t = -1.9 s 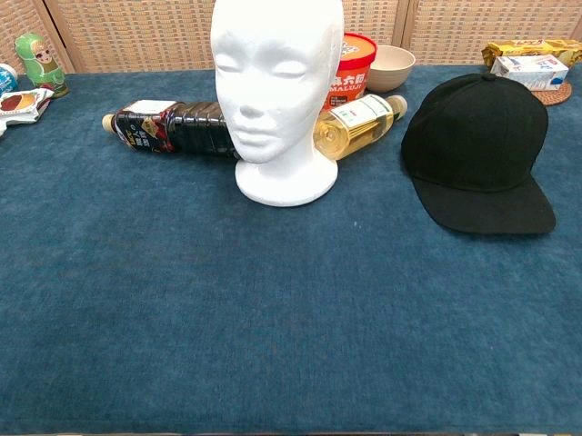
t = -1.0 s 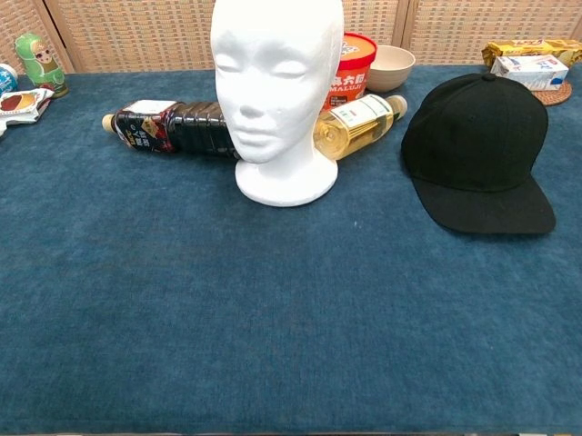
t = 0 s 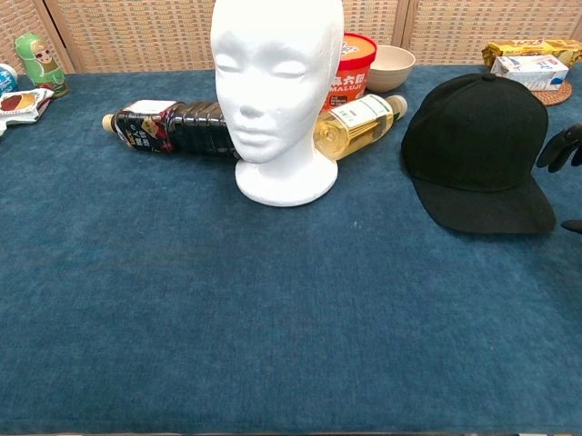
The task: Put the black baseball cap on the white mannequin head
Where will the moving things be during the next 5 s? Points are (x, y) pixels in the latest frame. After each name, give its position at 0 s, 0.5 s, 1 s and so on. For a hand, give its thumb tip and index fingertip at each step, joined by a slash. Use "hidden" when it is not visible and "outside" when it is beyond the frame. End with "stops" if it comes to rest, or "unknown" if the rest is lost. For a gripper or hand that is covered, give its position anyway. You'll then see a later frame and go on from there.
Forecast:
black baseball cap: (477, 154) (477, 154) (477, 154) (477, 154) (475, 150) (467, 124) (459, 105) (456, 97) (461, 79) (467, 72) (482, 64)
five-fingered robot hand: (563, 224)/(539, 164) (533, 230)/(538, 195) (516, 234)/(540, 207) (507, 239)/(538, 215) (503, 233)/(533, 214) (498, 194)/(525, 175) (493, 162)/(513, 140) (494, 148)/(503, 130) (495, 127)/(504, 119) (502, 114)/(506, 104) (512, 106)/(517, 87)

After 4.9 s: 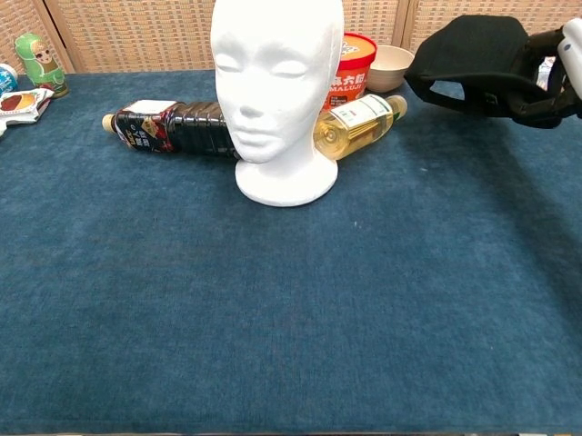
black baseball cap: (476, 68) (508, 49) (514, 23) (451, 0) (375, 0) (330, 0) (306, 0) (292, 0) (281, 0) (269, 4) (270, 16)
five-fingered robot hand: (512, 106)/(517, 87) outside outside outside outside outside outside outside outside (263, 22)/(273, 7) (265, 56)/(282, 11)

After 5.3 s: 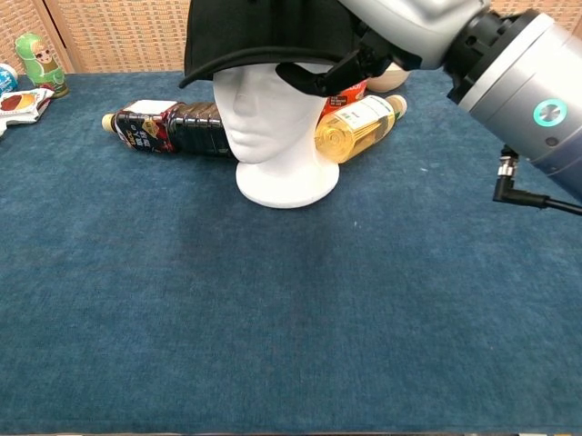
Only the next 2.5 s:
five-fingered robot hand: (277, 69)/(296, 0) (310, 83)/(338, 0) (400, 94)/(423, 1) (474, 98)/(492, 2) outside outside

